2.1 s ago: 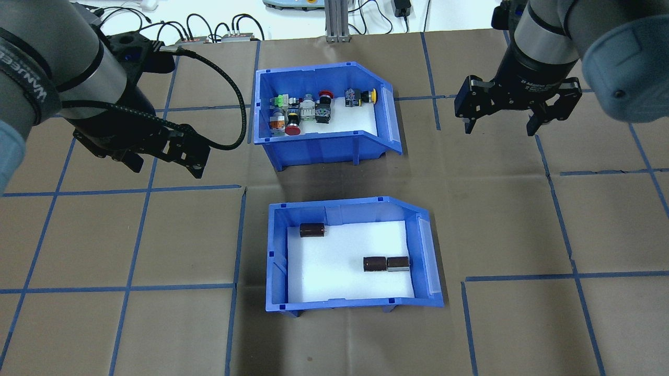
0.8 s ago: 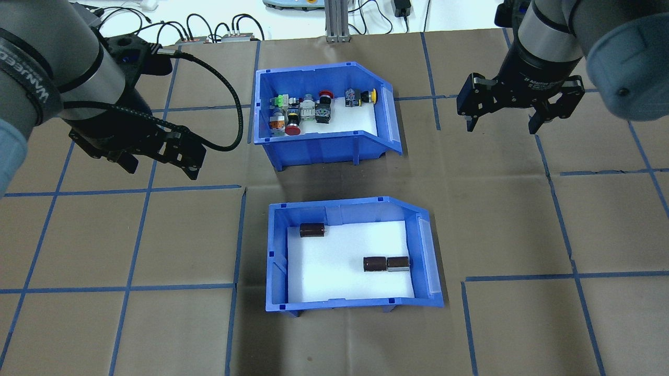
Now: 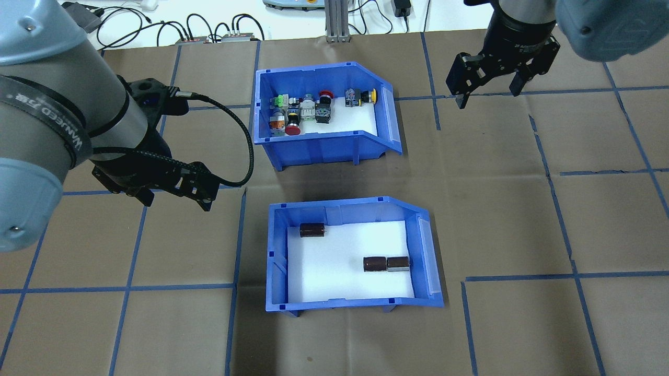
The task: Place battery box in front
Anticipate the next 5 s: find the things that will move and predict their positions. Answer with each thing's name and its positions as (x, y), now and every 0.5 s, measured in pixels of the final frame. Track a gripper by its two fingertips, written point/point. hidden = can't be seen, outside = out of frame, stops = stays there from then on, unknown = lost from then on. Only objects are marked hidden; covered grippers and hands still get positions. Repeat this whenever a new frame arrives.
blue bin with batteries: (351, 254) (351, 254) (351, 254) (351, 254) (351, 254) (351, 254) (351, 254) (345, 251) (327, 242) (294, 213) (270, 172)
blue bin with push buttons: (325, 114) (325, 114) (325, 114) (325, 114) (325, 114) (325, 114) (325, 114) (326, 112) (338, 103) (397, 78) (479, 60)
robot's left gripper: (154, 201)/(207, 206) (198, 222)/(249, 218) (248, 279)/(290, 250) (286, 334)/(309, 286) (312, 345)/(320, 292) (333, 332)/(337, 284) (340, 314)/(340, 314) (340, 307)/(340, 307) (313, 294)/(313, 294) (270, 268)/(270, 268) (243, 213)/(243, 213)
robot's right gripper: (461, 103)/(511, 92) (437, 93)/(472, 68) (380, 97)/(394, 63) (315, 109)/(321, 74) (299, 126)/(301, 93) (300, 145)/(301, 114) (306, 155)/(307, 134) (310, 146)/(310, 144) (317, 127)/(317, 125) (377, 94)/(377, 92) (479, 80)/(479, 79)

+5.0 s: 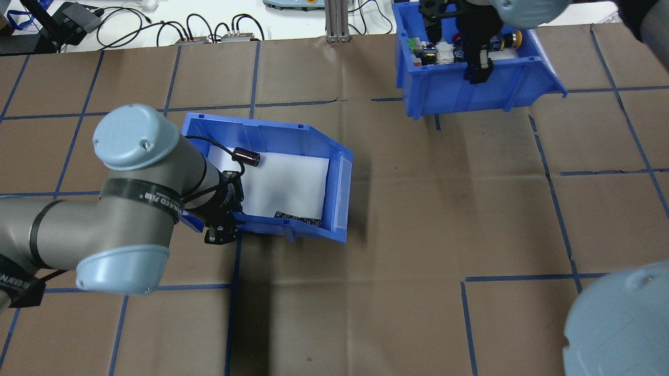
blue bin with batteries: (269, 178) (287, 125) (323, 101) (339, 98) (348, 102) (350, 106) stops
blue bin with push buttons: (474, 59) (521, 76) (535, 105) (537, 132) (536, 149) (531, 165) (513, 194) (481, 206) (450, 217) (404, 233) (388, 245)
robot's left gripper: (242, 220)/(242, 220) (266, 161)/(266, 161) (306, 136)/(306, 136) (322, 131)/(322, 131) (332, 139)/(333, 130) (335, 153)/(336, 120) (314, 141)/(320, 105) (240, 132)/(275, 98) (176, 158)/(226, 146) (141, 190)/(194, 190) (138, 197)/(191, 197)
robot's right gripper: (471, 80)/(471, 78) (526, 96)/(526, 95) (542, 134)/(542, 132) (544, 164)/(543, 162) (544, 185)/(543, 182) (538, 213)/(537, 210) (516, 234)/(515, 231) (460, 256)/(459, 253) (402, 274)/(401, 270) (378, 288)/(378, 283) (372, 317)/(371, 267)

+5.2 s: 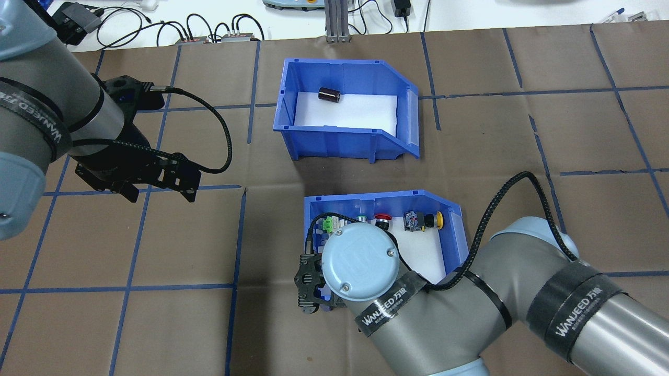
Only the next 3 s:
robot's right gripper: (366, 315)/(365, 265) (367, 293)/(368, 241) (415, 241)/(429, 193) (460, 188)/(497, 157) (467, 134)/(521, 127) (463, 120)/(518, 120) (464, 124)/(519, 125)

